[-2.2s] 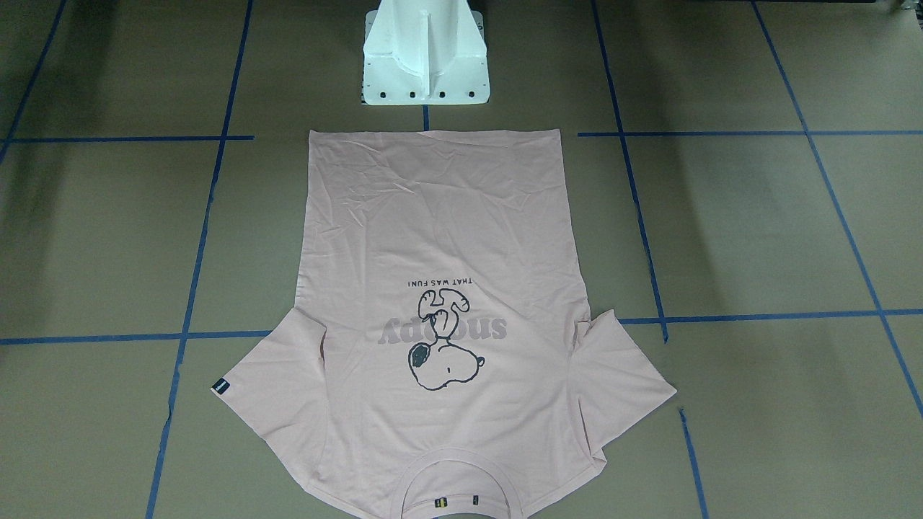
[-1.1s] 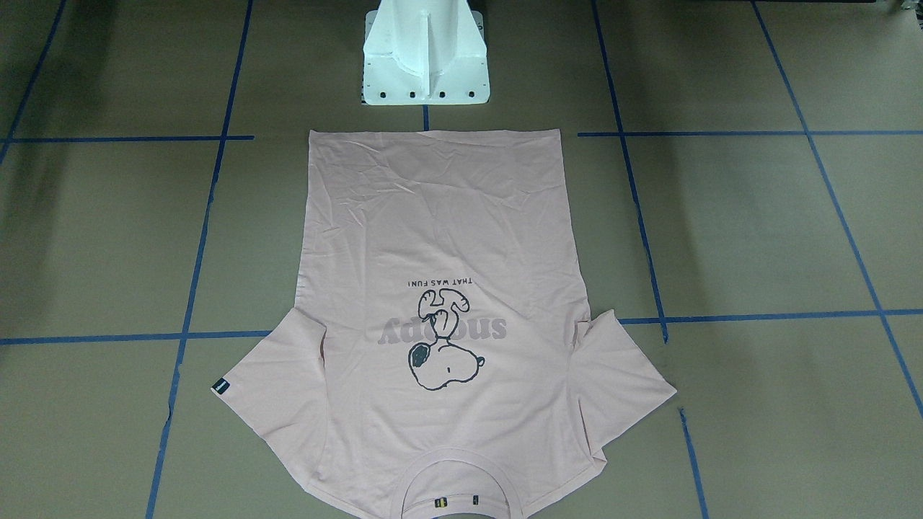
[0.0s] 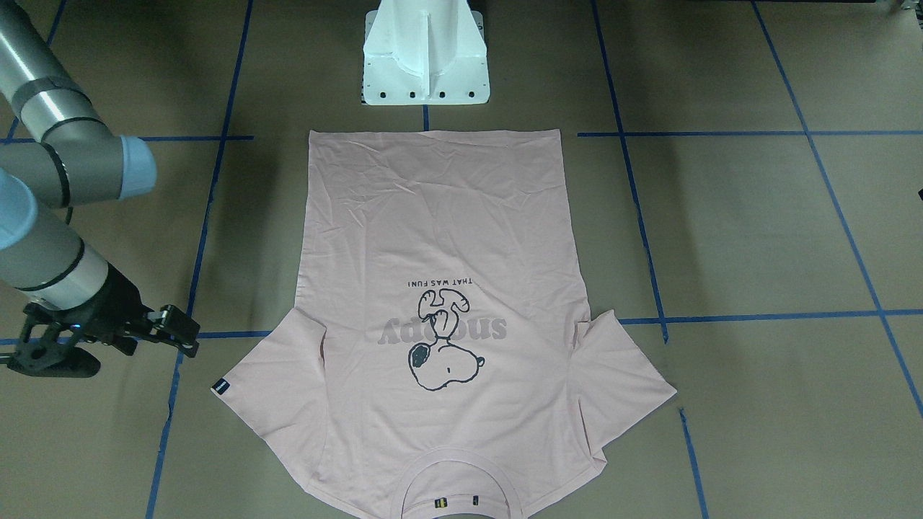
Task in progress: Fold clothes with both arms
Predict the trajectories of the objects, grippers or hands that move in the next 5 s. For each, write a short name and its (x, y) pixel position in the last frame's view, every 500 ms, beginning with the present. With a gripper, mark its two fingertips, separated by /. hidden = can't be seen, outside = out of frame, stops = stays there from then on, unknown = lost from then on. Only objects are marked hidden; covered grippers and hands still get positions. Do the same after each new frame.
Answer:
robot's right gripper: (193, 352)/(136, 351) (226, 387)/(184, 379) (231, 392)/(194, 384) (234, 392)/(207, 386) (223, 390)/(221, 390) (225, 392)/(224, 392) (238, 395)/(204, 387) (234, 395)/(210, 389) (237, 393)/(236, 393) (321, 389)/(319, 388) (351, 399)/(345, 397)

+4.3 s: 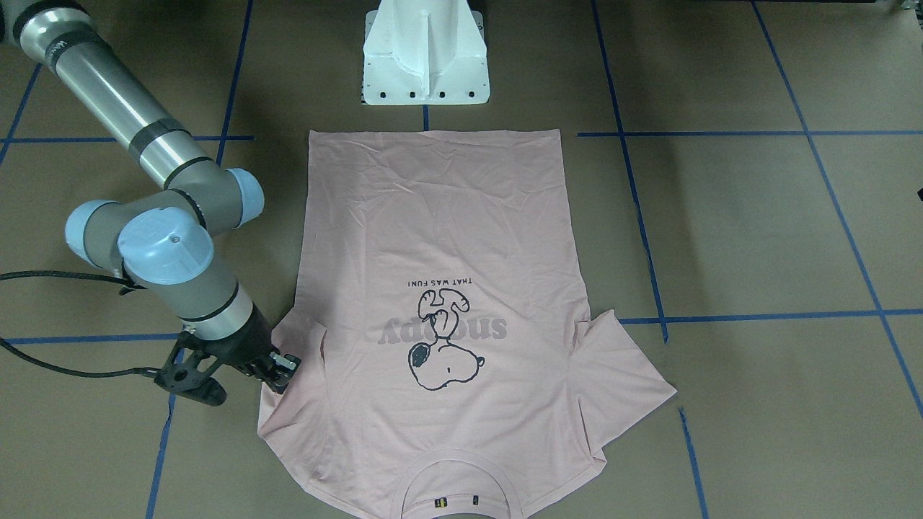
robot's left gripper: outside outside/(917, 196) outside/(914, 197) (886, 241)/(837, 221) (747, 294)/(699, 285) (705, 359)/(658, 356) (687, 380)/(647, 378) (680, 387)/(649, 387) (679, 395)/(653, 394) (649, 391)/(648, 391) (572, 368)/(572, 368)
robot's right gripper: (280, 390)/(279, 390) (344, 394)/(343, 393) (362, 402)/(339, 394) (338, 366)/(287, 356) (249, 319)/(200, 317) (203, 302)/(156, 301) (191, 299)/(144, 298) (191, 299)/(145, 299) (192, 301)/(145, 300) stops

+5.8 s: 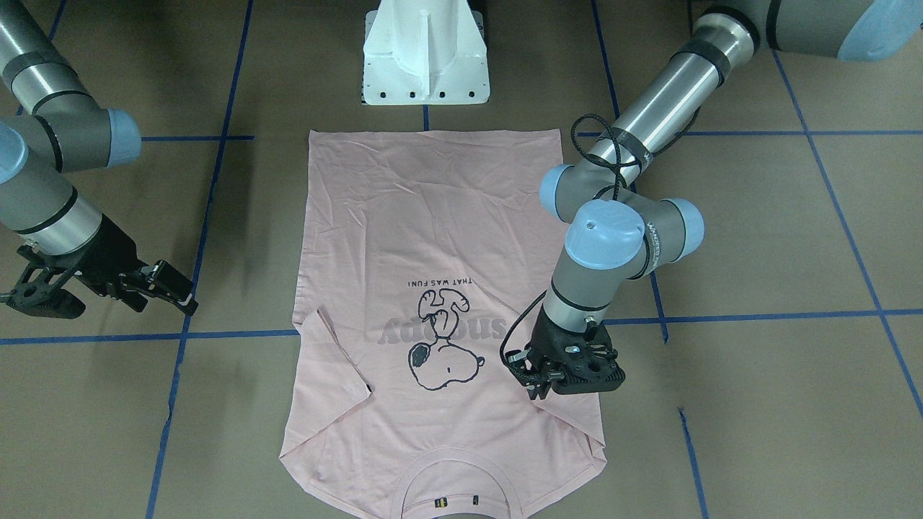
robot's left gripper: (534, 398)/(530, 398) (541, 335)/(502, 331) (558, 264)/(524, 256) (567, 256)/(533, 249) (569, 258)/(534, 251) (573, 263)/(538, 256) (574, 265)/(540, 259) (564, 246)/(532, 242) (560, 167)/(531, 170) (564, 133)/(538, 139) (565, 131)/(541, 137)
robot's right gripper: (196, 311)/(149, 309) (266, 277)/(223, 274) (356, 187)/(319, 180) (359, 137)/(328, 123) (340, 142)/(312, 126) (335, 146)/(311, 132) (321, 145)/(318, 143) (322, 136)/(321, 135) stops

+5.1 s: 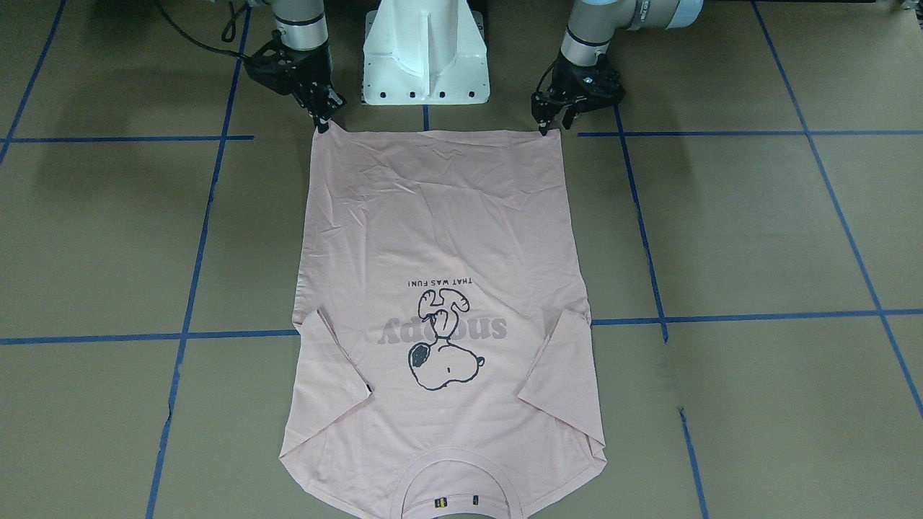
pink Snoopy T-shirt: (441, 333) (441, 333) (441, 332) (440, 317) (439, 301) (439, 298) (442, 319) (447, 338) (447, 343) (447, 348) (447, 352)
robot's left gripper: (564, 131)/(542, 137) (561, 134)/(549, 137) (552, 134)/(551, 134) (541, 104)/(541, 104) (541, 72)/(540, 72) (530, 127)/(530, 127) (568, 231)/(568, 231) (591, 316)/(591, 316) (609, 359)/(609, 359) (610, 376)/(610, 376) (612, 383)/(611, 383)
robot's right gripper: (324, 132)/(323, 132) (323, 133)/(323, 132) (324, 133)/(323, 132) (319, 118)/(318, 117) (303, 96)/(302, 95) (321, 141)/(320, 140) (319, 238)/(318, 238) (310, 346)/(309, 345) (300, 391)/(299, 390) (294, 409)/(293, 408) (297, 416)/(295, 415)

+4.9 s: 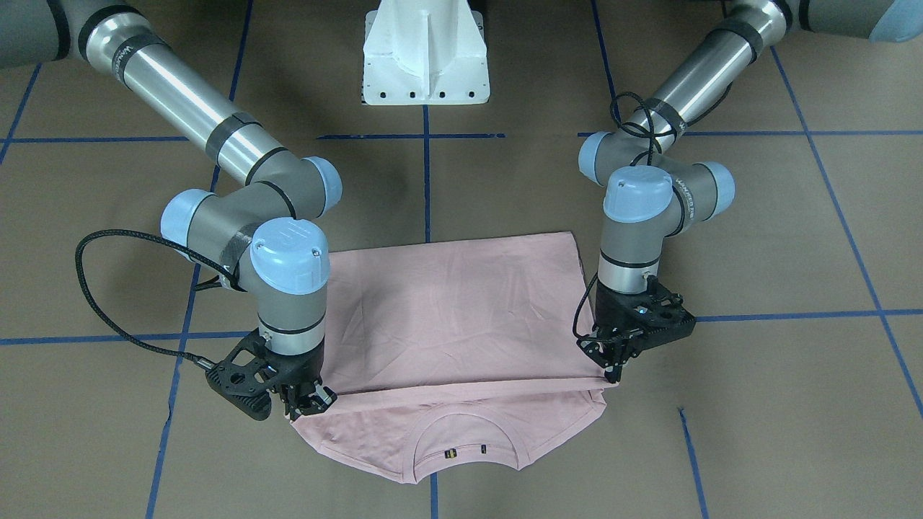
pink Snoopy T-shirt: (447, 352) (447, 352) (447, 352) (447, 352) (447, 352) (447, 352) (447, 352) (447, 352) (420, 304) (393, 259) (371, 222)
robot's left gripper: (612, 383)/(611, 383) (613, 382)/(609, 383) (613, 383)/(596, 386) (612, 381)/(594, 384) (609, 380)/(591, 383) (606, 379)/(588, 383) (608, 379)/(589, 382) (607, 379)/(589, 382) (581, 361)/(562, 362) (535, 312)/(517, 310) (515, 244)/(487, 240)
robot's right gripper: (296, 416)/(295, 415) (307, 423)/(293, 414) (313, 417)/(283, 395) (322, 310)/(294, 291) (316, 268)/(288, 248) (313, 270)/(288, 252) (310, 274)/(289, 258) (304, 261)/(304, 261) (314, 187)/(314, 186) (301, 92)/(300, 91) (305, 75)/(284, 59)

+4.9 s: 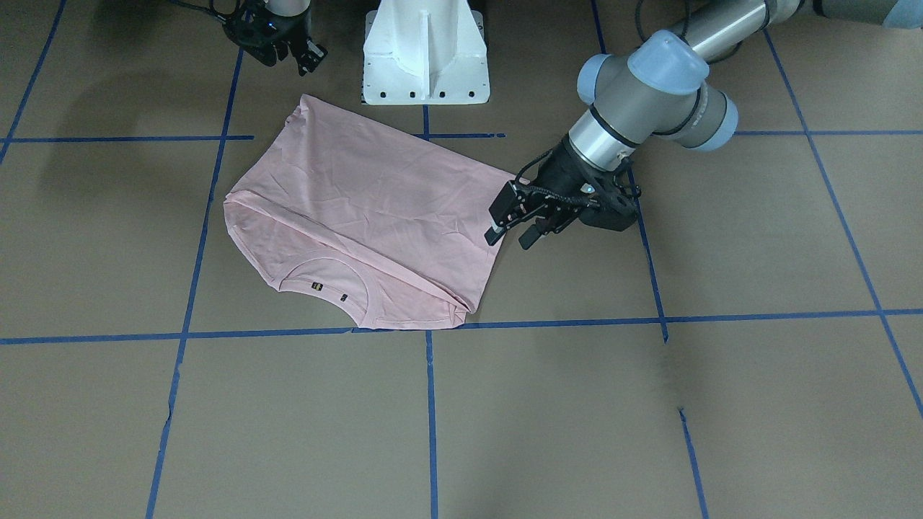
pink Snoopy T-shirt: (371, 222) (371, 222) (371, 222) (371, 222) (371, 222) (371, 222) (376, 226) (381, 230) (390, 242) (404, 273) (419, 305)
robot's left gripper: (515, 252)/(490, 248) (513, 200)/(475, 202) (539, 183)/(500, 194) (541, 186)/(507, 198) (537, 189)/(513, 198) (536, 189)/(514, 197) (529, 189)/(517, 194) (524, 191)/(523, 191) (540, 259)/(539, 259) (531, 357)/(531, 357) (527, 423)/(527, 423)
robot's right gripper: (303, 74)/(285, 61) (303, 115)/(265, 87) (285, 163)/(245, 136) (288, 178)/(249, 150) (285, 183)/(246, 155) (285, 186)/(246, 157) (285, 188)/(247, 160) (286, 191)/(248, 163) (290, 195)/(252, 168) stops

